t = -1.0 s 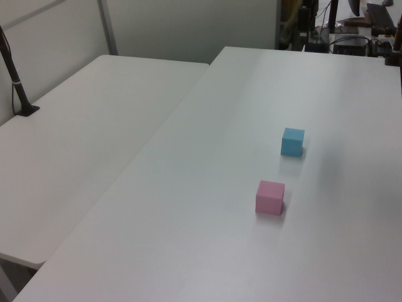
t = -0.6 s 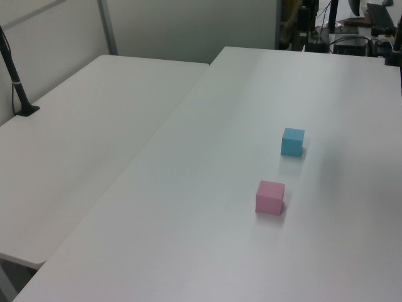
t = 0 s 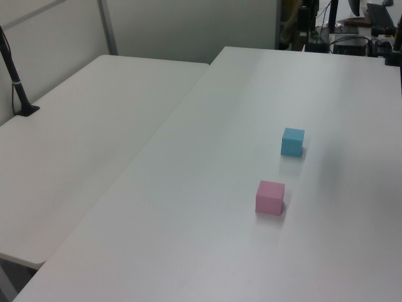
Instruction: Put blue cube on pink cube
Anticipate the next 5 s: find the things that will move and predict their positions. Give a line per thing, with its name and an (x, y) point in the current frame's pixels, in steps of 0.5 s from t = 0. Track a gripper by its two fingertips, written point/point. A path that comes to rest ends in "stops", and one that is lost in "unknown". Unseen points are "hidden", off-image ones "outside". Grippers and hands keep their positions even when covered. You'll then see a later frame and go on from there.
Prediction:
blue cube: (293, 142) (293, 142) (293, 142) (293, 142) (293, 142) (293, 142) (293, 142) (293, 142) (293, 142) (292, 143) (298, 105)
gripper: (311, 31)/(304, 44) (314, 29)/(307, 42) (315, 28)/(308, 41) (316, 26)/(309, 39) (317, 27)/(309, 39) (305, 55)/(298, 68) (300, 95)/(295, 110) (293, 122)/(288, 138) (293, 134)/(290, 150) (293, 138)/(291, 149) (299, 102)/(297, 112)

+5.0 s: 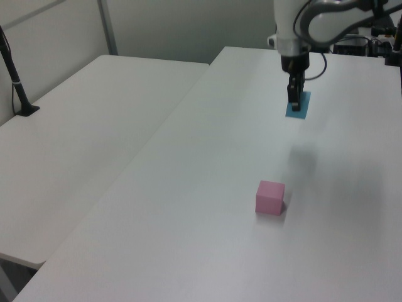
blue cube: (298, 104) (297, 91) (295, 83) (290, 98) (288, 121) (287, 144) (278, 166) (273, 179) stops
gripper: (300, 101)/(297, 111) (299, 88)/(296, 98) (297, 76)/(294, 86) (292, 89)/(290, 99) (286, 114)/(285, 126) (288, 138)/(286, 151) (278, 159)/(276, 173) (275, 173)/(271, 188) (274, 172)/(269, 196) (269, 143)/(260, 163) (294, 90)/(284, 107)

